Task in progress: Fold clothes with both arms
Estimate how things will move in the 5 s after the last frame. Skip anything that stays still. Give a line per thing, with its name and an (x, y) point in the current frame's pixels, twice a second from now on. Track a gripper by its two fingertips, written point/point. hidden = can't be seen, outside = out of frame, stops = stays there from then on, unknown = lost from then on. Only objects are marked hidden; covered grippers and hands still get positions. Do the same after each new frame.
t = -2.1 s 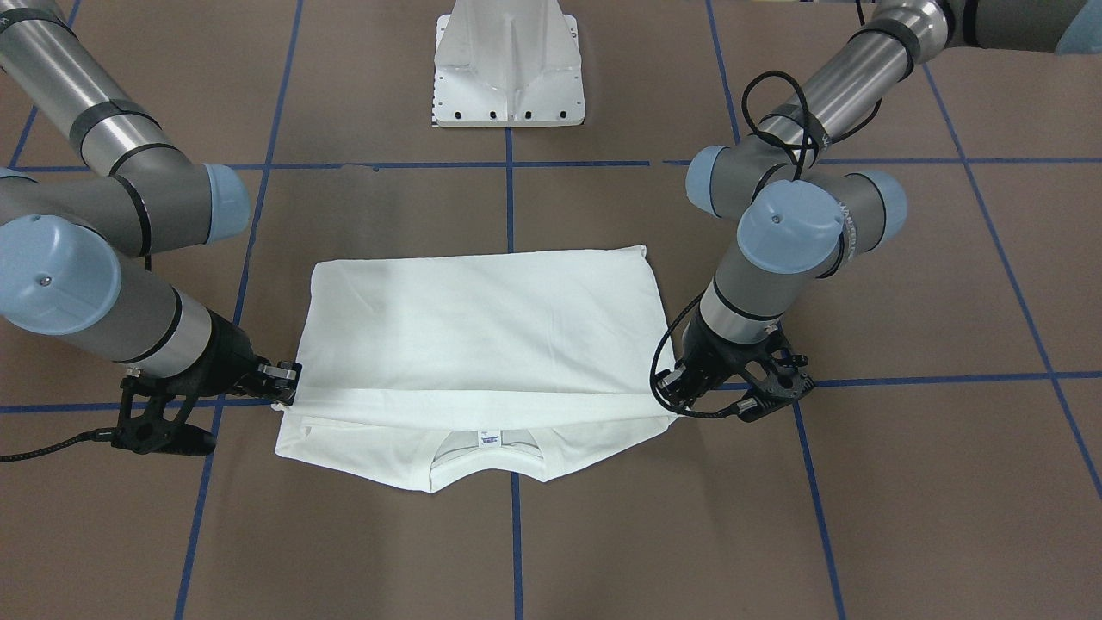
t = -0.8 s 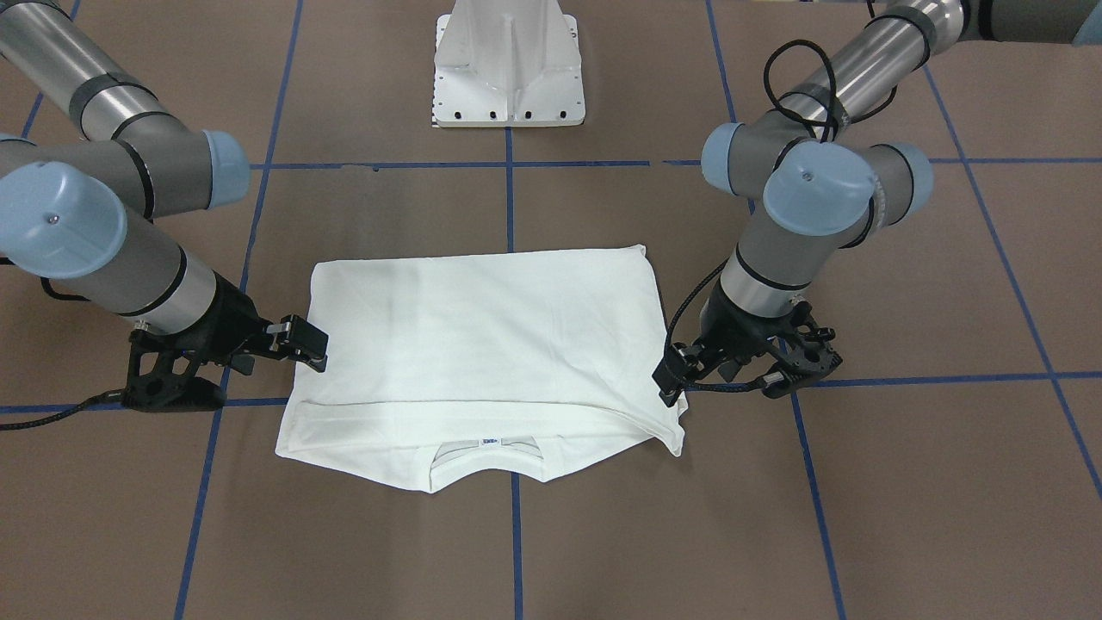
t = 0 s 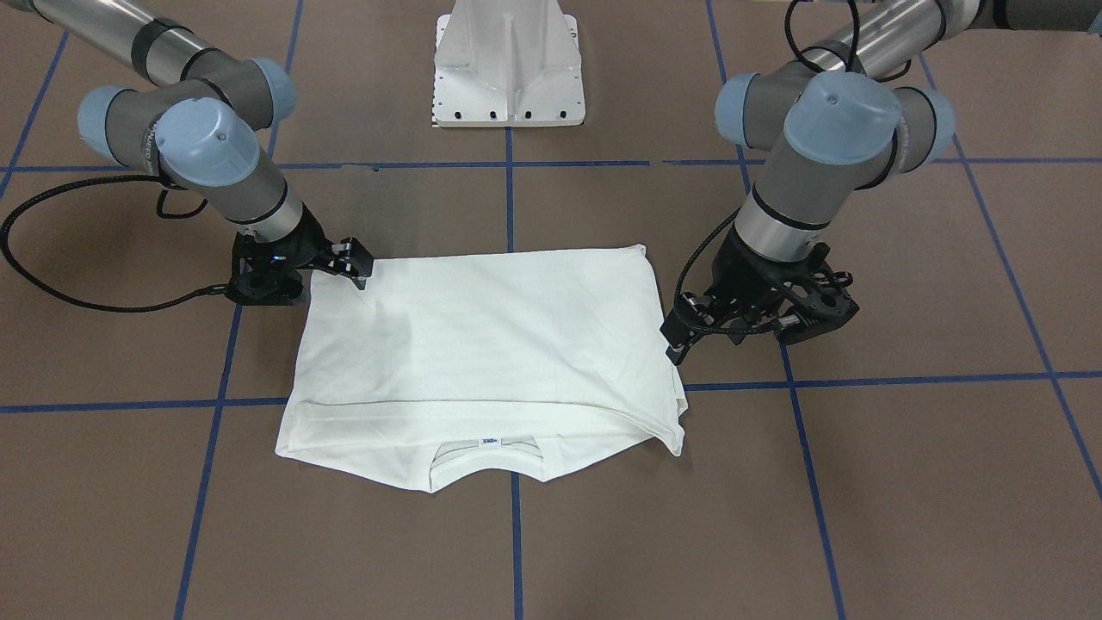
white T-shirt: (486, 362) (486, 362) (486, 362) (478, 355) (441, 321) (404, 288) (379, 261) (373, 241) (366, 222) stops
robot's left gripper: (729, 343)/(673, 360) (735, 343)/(680, 361) (737, 344)/(682, 362) (743, 349)/(688, 368) (740, 349)/(685, 367) (736, 347)/(680, 365) (727, 340)/(671, 356) (708, 327)/(650, 340) (626, 259)/(570, 266) (565, 183)/(518, 198) (555, 182)/(514, 197)
robot's right gripper: (360, 286)/(301, 286) (349, 280)/(291, 280) (341, 279)/(302, 279) (338, 277)/(316, 277) (316, 267)/(314, 267) (272, 194)/(270, 194) (288, 94)/(287, 94) (332, 53)/(306, 55) (361, 100)/(307, 103) (333, 147)/(277, 149) (322, 155)/(267, 157)

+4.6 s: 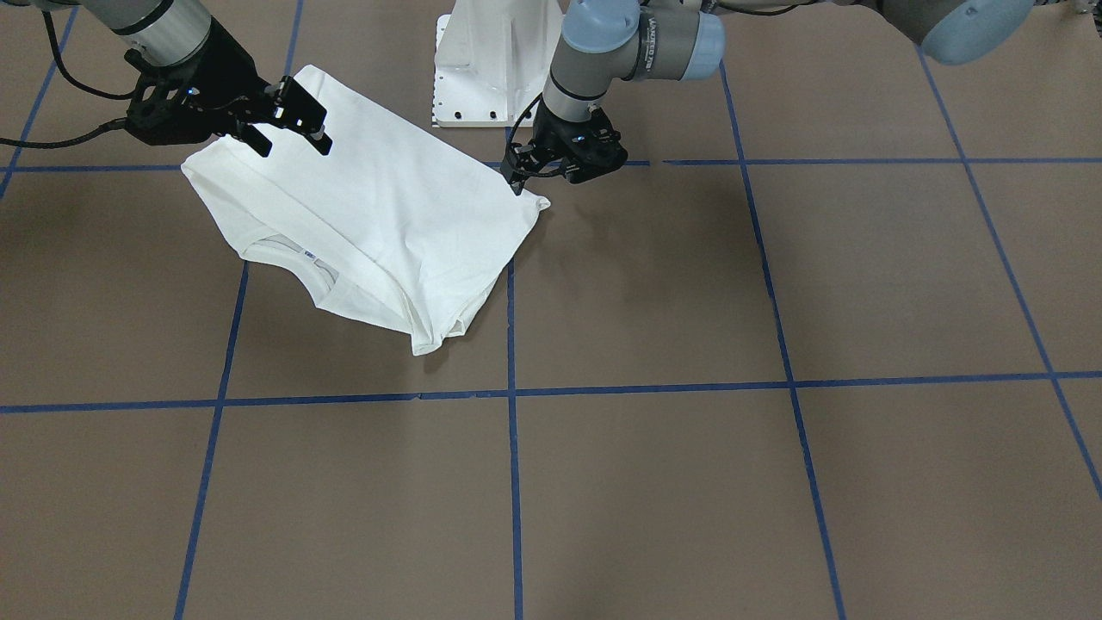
white T-shirt: (363, 215) (363, 215) (364, 216) (365, 217) (386, 232) (441, 271) (462, 303) (481, 334) (501, 366) stops
robot's left gripper: (561, 178)/(516, 193) (555, 186)/(514, 201) (552, 197)/(517, 210) (539, 209)/(522, 216) (540, 232)/(538, 233) (595, 294)/(593, 295) (617, 384)/(614, 385) (616, 469)/(613, 470) (628, 490)/(603, 497) (681, 458)/(623, 469) (706, 378)/(649, 386)
robot's right gripper: (327, 151)/(272, 153) (322, 156)/(266, 158) (318, 164)/(262, 164) (315, 167)/(260, 166) (314, 171)/(259, 170) (315, 189)/(259, 185) (325, 205)/(268, 202) (328, 205)/(272, 202) (338, 209)/(281, 207) (355, 226)/(294, 229) (401, 253)/(337, 256)

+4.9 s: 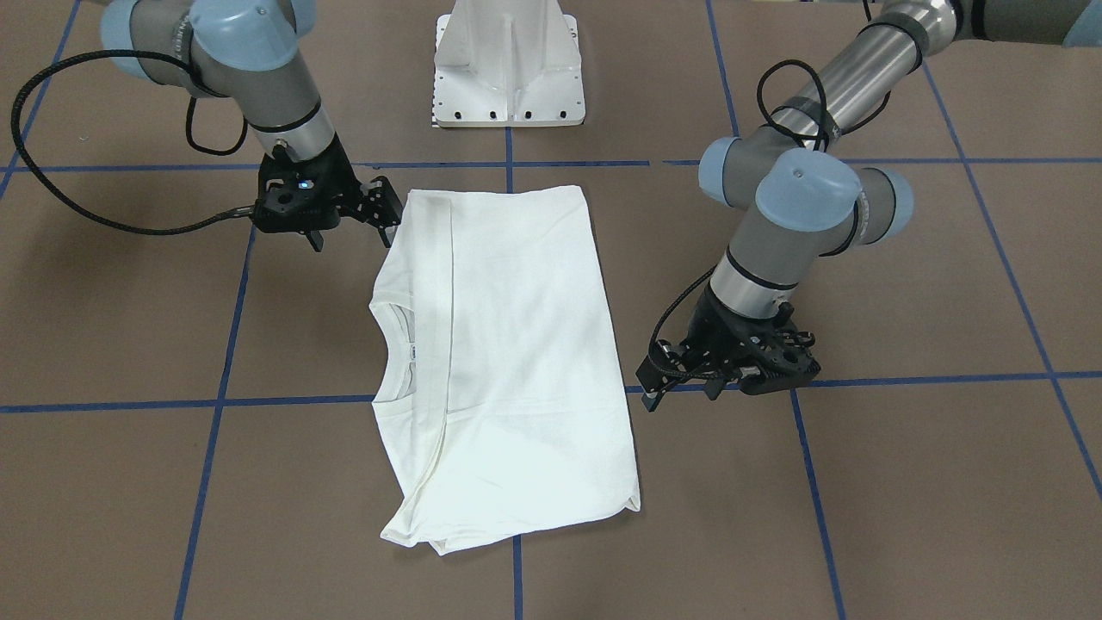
robot's left gripper: (705, 398)/(648, 408) (698, 322)/(641, 327) (691, 310)/(634, 314) (690, 310)/(633, 314) (685, 308)/(628, 312) (676, 303)/(620, 307) (663, 296)/(607, 300) (652, 290)/(597, 294) (651, 288)/(595, 292) (653, 291)/(596, 293) (649, 282)/(591, 281)
robot's right gripper: (387, 245)/(323, 249) (434, 288)/(371, 292) (460, 314)/(398, 319) (459, 316)/(399, 322) (452, 317)/(393, 324) (437, 321)/(377, 328) (399, 327)/(337, 335) (356, 341)/(291, 351) (363, 324)/(296, 339) (388, 308)/(325, 326) (413, 286)/(355, 302)

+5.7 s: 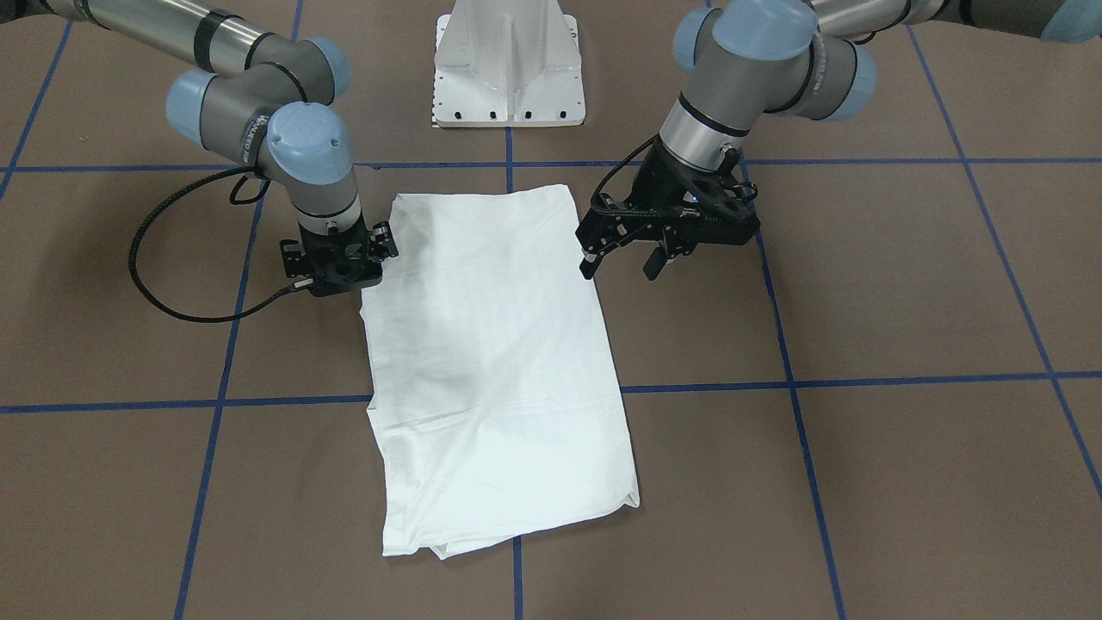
robot's left gripper: (645, 278)/(586, 276) (645, 278)/(586, 276) (640, 251)/(585, 252) (609, 188)/(562, 202) (578, 169)/(537, 187) (580, 188)/(544, 206) (577, 192)/(547, 207) (571, 195)/(550, 206) (564, 205)/(557, 208) stops
robot's right gripper: (377, 270)/(318, 282) (346, 242)/(286, 254) (355, 230)/(293, 242) (364, 212)/(302, 227) (368, 206)/(305, 222) (370, 204)/(307, 219) (369, 205)/(306, 219) (368, 205)/(305, 220) (369, 205)/(306, 220) (379, 203)/(316, 213) (414, 190)/(356, 190)

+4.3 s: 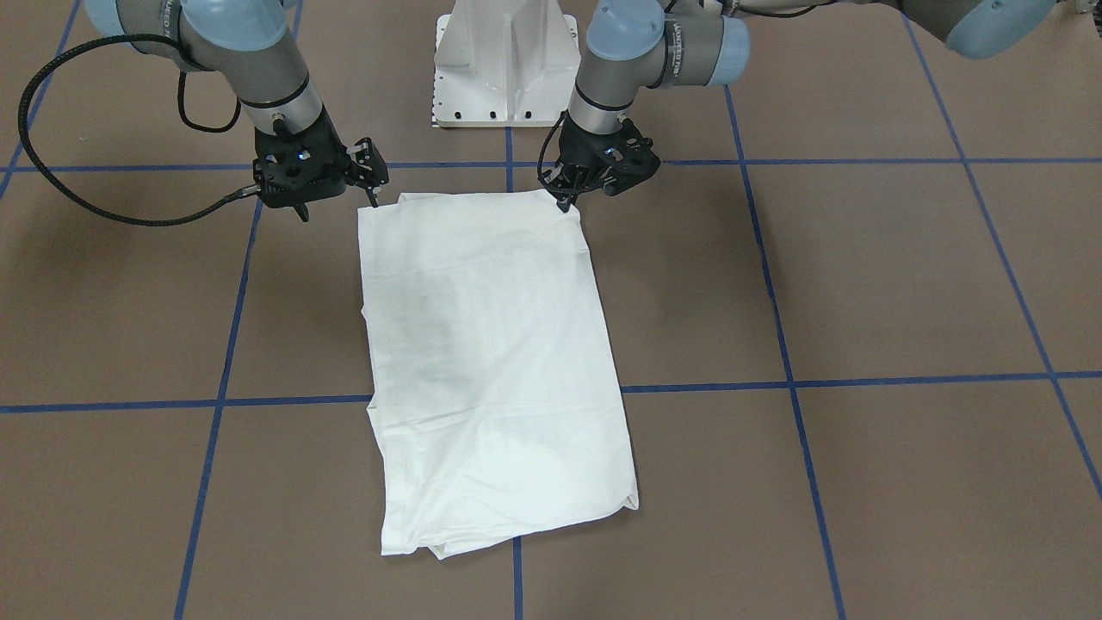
robot's right gripper: (373, 205)/(310, 218) (402, 193)/(342, 197) (430, 194)/(374, 187) (438, 217)/(389, 196) (435, 219)/(388, 195) (438, 211)/(392, 189) (443, 209)/(396, 187) (441, 213)/(394, 190) (438, 216)/(391, 193) (436, 214)/(398, 196) (432, 211)/(408, 200)

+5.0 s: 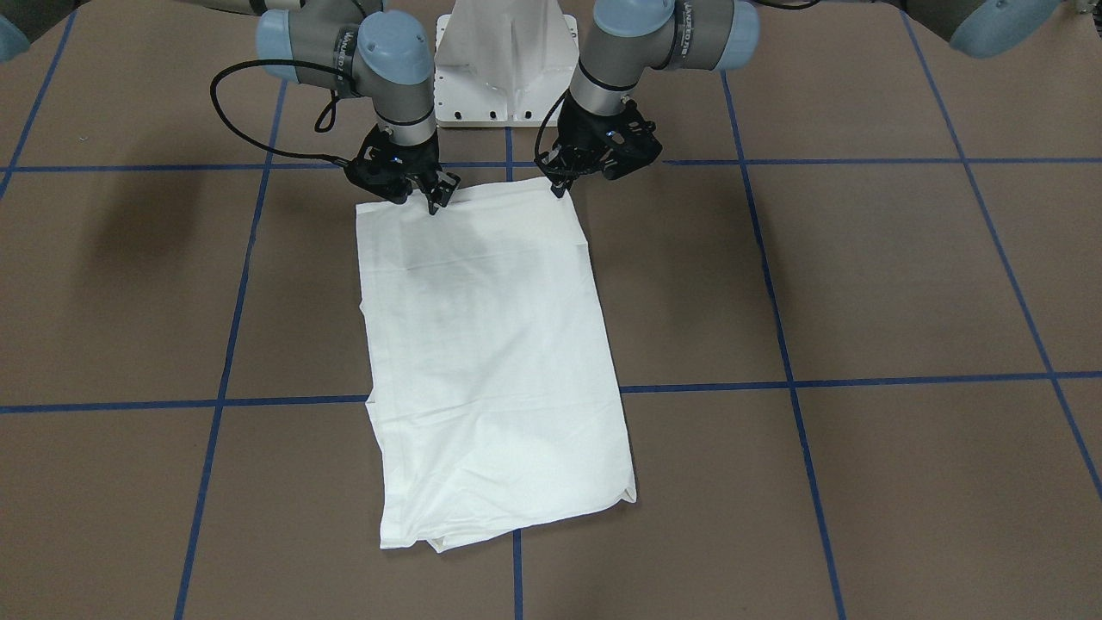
white T-shirt: (491, 360) (491, 358) (492, 356) (489, 335) (486, 287) (491, 227) (492, 248) (494, 278) (494, 295) (494, 309) (495, 316)
robot's left gripper: (559, 195)/(557, 195) (558, 194)/(556, 195) (558, 191)/(556, 192) (563, 174)/(561, 175) (565, 106)/(563, 107) (562, 72)/(560, 73) (582, 127)/(580, 128) (588, 190)/(587, 191) (577, 250)/(575, 251) (584, 300)/(582, 301) (596, 328)/(594, 329)
robot's right gripper: (432, 211)/(408, 200) (431, 205)/(427, 203) (436, 201)/(432, 199) (437, 164)/(432, 162) (438, 104)/(433, 103) (442, 81)/(437, 80) (434, 133)/(428, 132) (440, 203)/(435, 202) (457, 261)/(451, 260) (464, 302)/(458, 300) (456, 315)/(451, 313)

